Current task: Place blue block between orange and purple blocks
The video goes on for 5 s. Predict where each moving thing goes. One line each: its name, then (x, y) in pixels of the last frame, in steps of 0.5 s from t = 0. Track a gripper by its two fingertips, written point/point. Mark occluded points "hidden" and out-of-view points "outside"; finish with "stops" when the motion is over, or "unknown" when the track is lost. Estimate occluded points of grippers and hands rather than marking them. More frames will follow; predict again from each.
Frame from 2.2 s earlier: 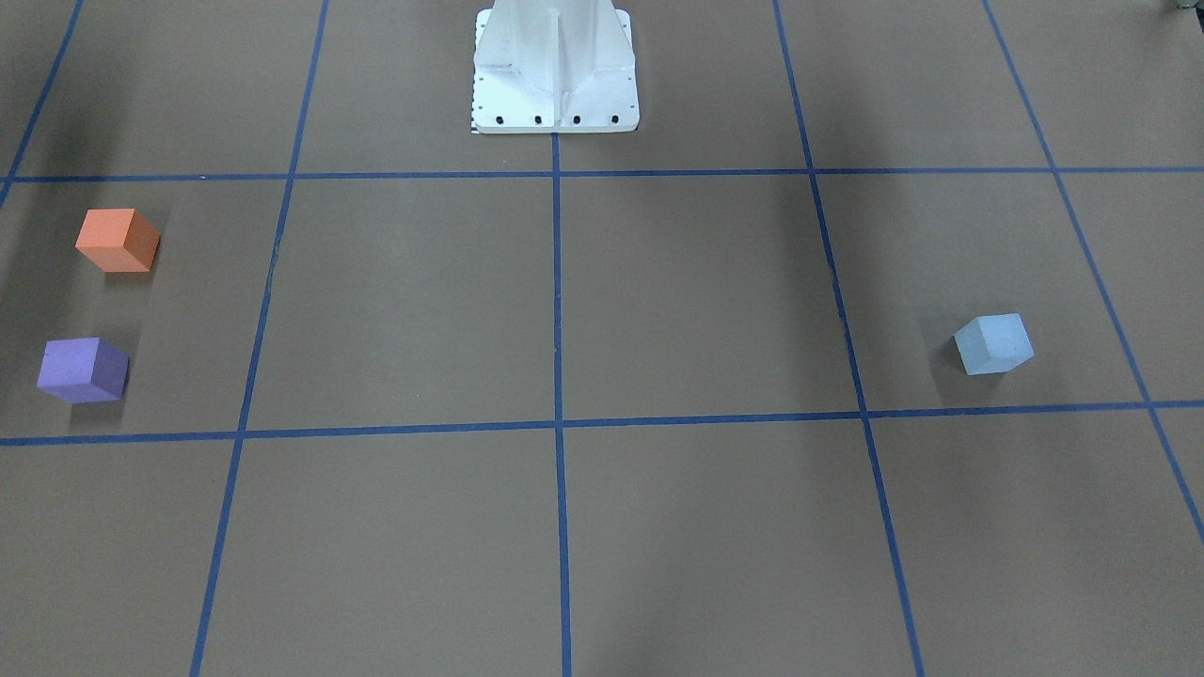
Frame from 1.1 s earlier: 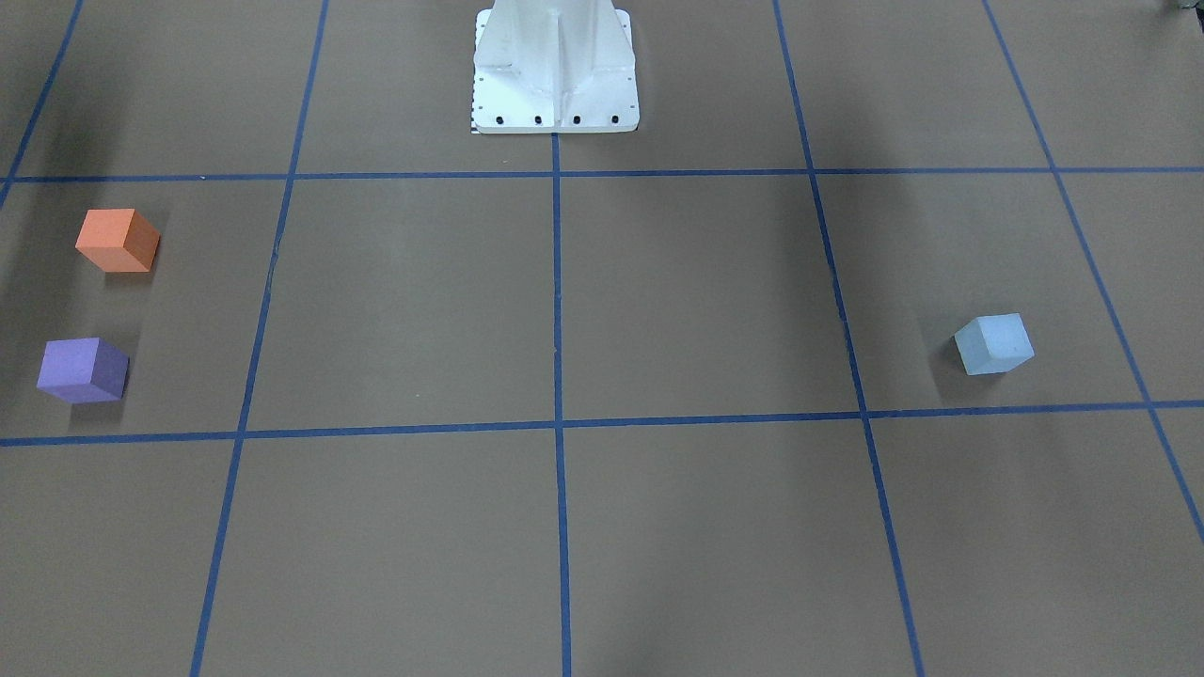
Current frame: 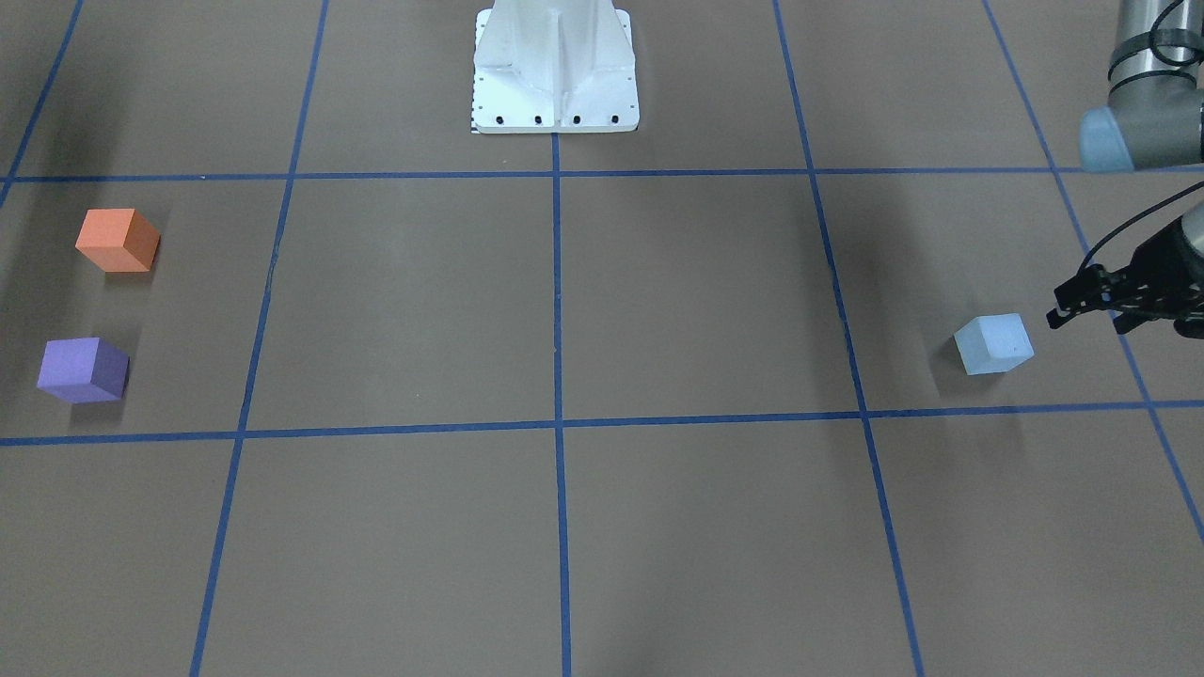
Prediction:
light blue block: (993, 344) (991, 345) (989, 346) (975, 351) (922, 350) (748, 316) (637, 303) (574, 306) (553, 307) stops
robot's left gripper: (1116, 327)/(1053, 321) (1034, 350)/(974, 349) (1011, 345)/(954, 344) (992, 349)/(955, 347) (956, 358)/(916, 354) (785, 318)/(746, 314) (612, 286)/(573, 286) (571, 302)/(535, 302) (588, 304)/(529, 303) (699, 264)/(624, 257) (969, 270)/(887, 253)
robot's right gripper: outside outside outside outside outside outside outside outside outside outside (190, 280)/(110, 301)

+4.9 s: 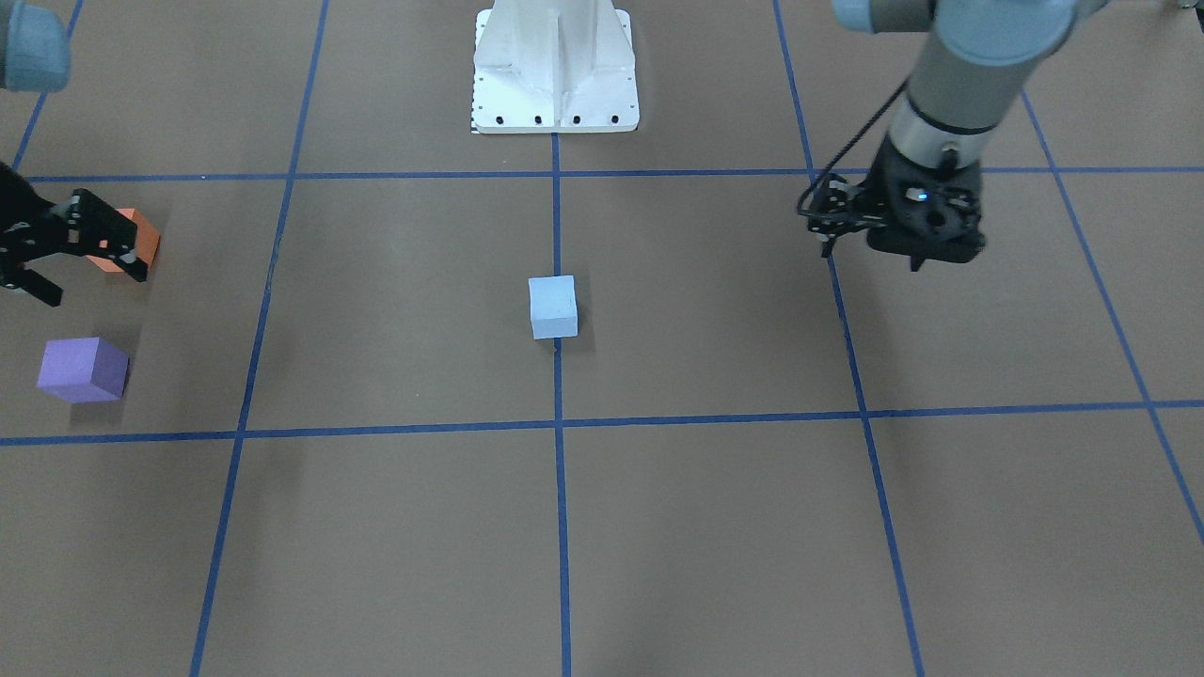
light blue block: (553, 307) (553, 307) (553, 307) (553, 307) (553, 307) (518, 309) (479, 312) (401, 310) (180, 291) (84, 287) (75, 292)
robot's left gripper: (898, 266)/(818, 253) (1191, 267)/(1103, 243) outside outside outside outside outside outside stops
robot's right gripper: (136, 277)/(55, 300) (340, 274)/(260, 287) (488, 258)/(416, 267) (572, 279)/(504, 283) (583, 300)/(520, 305) (581, 304)/(531, 309) (558, 309)/(517, 314) (440, 301)/(392, 308) (204, 282)/(150, 291) (87, 272)/(36, 277) (92, 285)/(47, 287)

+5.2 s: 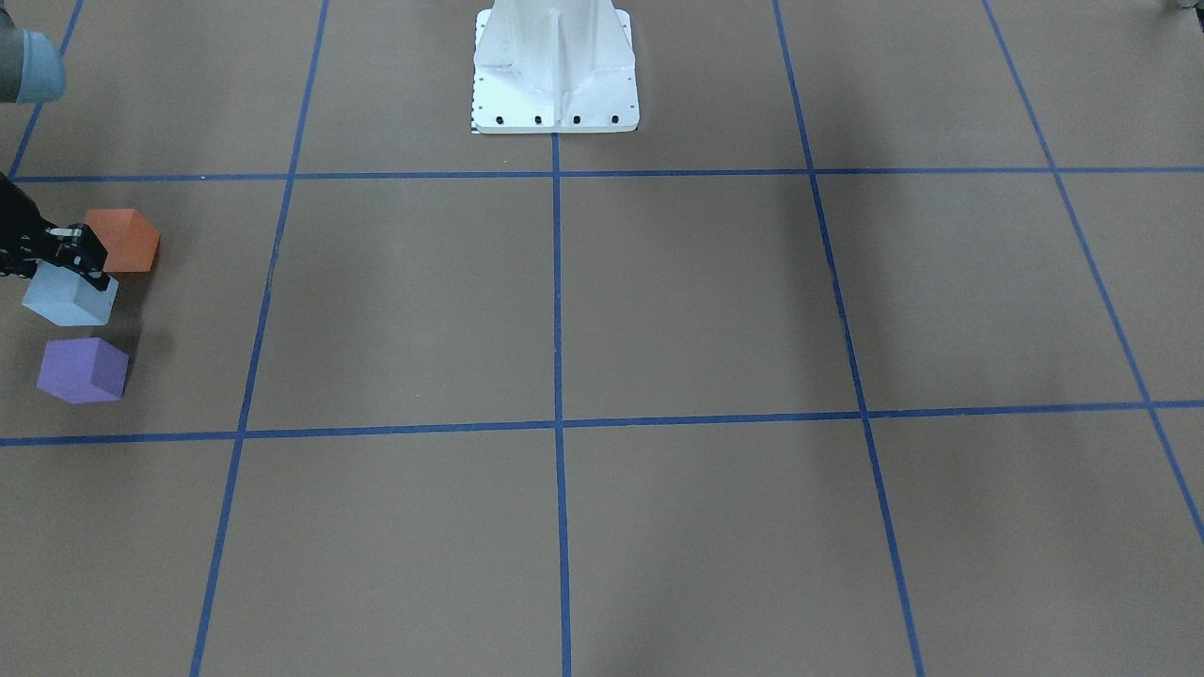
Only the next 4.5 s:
light blue block: (72, 293) (90, 297) (107, 301) stops
robot's right gripper: (104, 288)/(60, 291) (130, 292)/(86, 294) (141, 287)/(75, 292) (88, 279)/(14, 287) outside outside stops

